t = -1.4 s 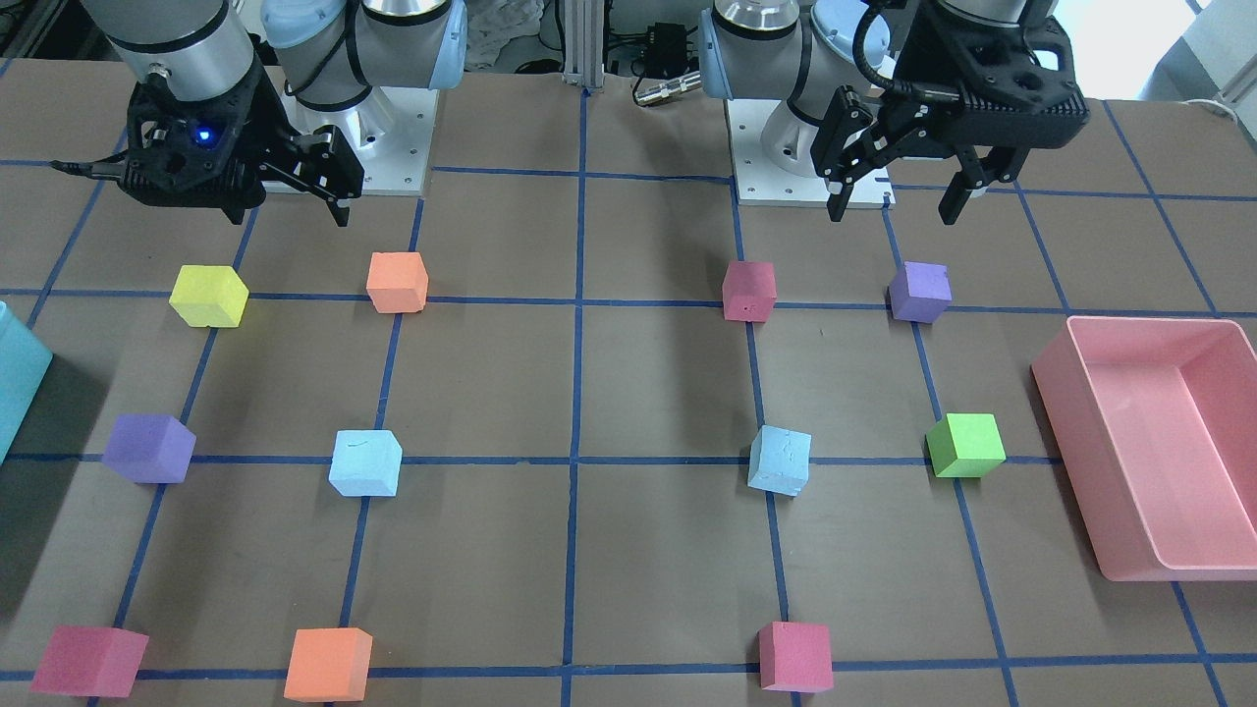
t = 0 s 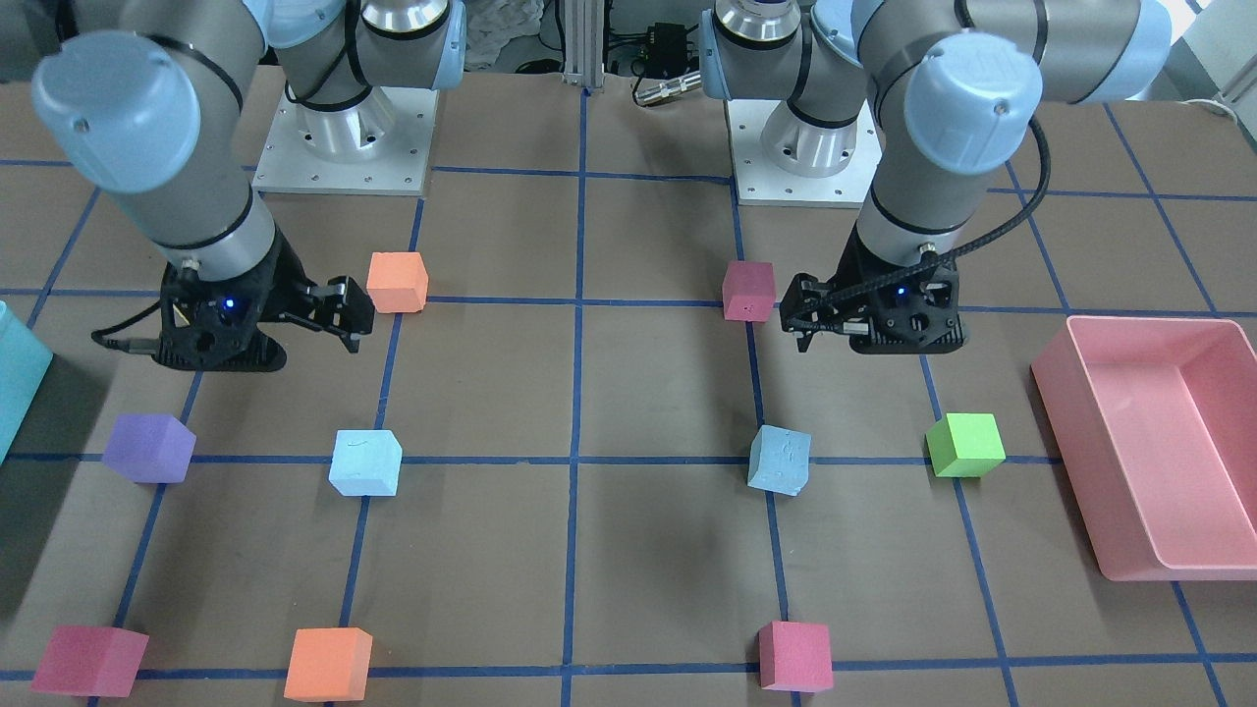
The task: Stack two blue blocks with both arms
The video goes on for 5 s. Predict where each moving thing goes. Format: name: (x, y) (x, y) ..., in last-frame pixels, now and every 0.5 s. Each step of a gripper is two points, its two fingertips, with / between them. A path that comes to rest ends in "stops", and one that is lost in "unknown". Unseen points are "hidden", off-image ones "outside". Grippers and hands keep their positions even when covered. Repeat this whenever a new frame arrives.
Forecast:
light blue block: (365, 462) (365, 462) (365, 462) (385, 474) (424, 498) (464, 522) (495, 531) (527, 539) (558, 547) stops
light blue block: (780, 460) (780, 460) (780, 460) (780, 460) (780, 460) (780, 460) (780, 465) (781, 471) (782, 477) (732, 495) (679, 513)
robot's left gripper: (887, 342)/(804, 343) (855, 394)/(778, 393) (825, 431)/(753, 427) (815, 445)/(745, 440) (812, 447)/(743, 442) (812, 455)/(743, 450) (809, 460)/(744, 455) (795, 464)/(756, 461) (801, 475)/(762, 471) (791, 494)/(750, 491) (735, 503)/(691, 502)
robot's right gripper: (354, 344)/(265, 343) (377, 446)/(296, 447) (391, 460)/(314, 461) (396, 471)/(325, 473) (389, 486)/(341, 486) (484, 530)/(434, 527) (572, 555)/(524, 555) (584, 555)/(537, 556) (595, 550)/(521, 552) (528, 499)/(438, 494) (409, 385)/(316, 378)

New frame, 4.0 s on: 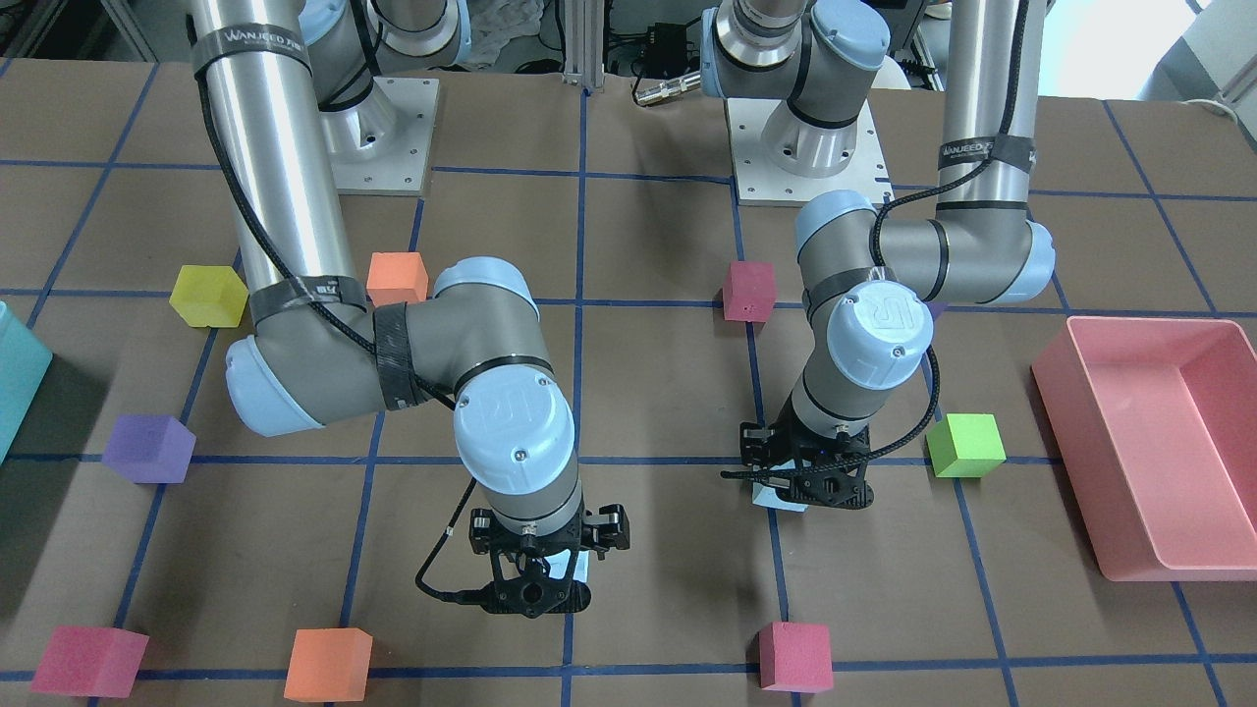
light blue block: (782, 477) (729, 496) (676, 514) (628, 529) (597, 531) (566, 534) stops
robot's left gripper: (801, 477)/(762, 473) (789, 495)/(747, 492) (731, 503)/(687, 503) (645, 530)/(599, 532) (593, 541)/(546, 543) (585, 535)/(539, 537) (587, 536)/(536, 537) (613, 522)/(528, 525) (768, 423)/(674, 418) (866, 286)/(767, 278) (897, 252)/(792, 245)
robot's right gripper: (595, 549)/(519, 550) (521, 495)/(430, 489) (405, 378)/(313, 371) (375, 297)/(284, 289) (372, 270)/(278, 268) (373, 247)/(279, 246) (374, 242)/(280, 244) (371, 239)/(275, 243) (370, 238)/(274, 242) (360, 233)/(264, 235) (361, 227)/(264, 230)

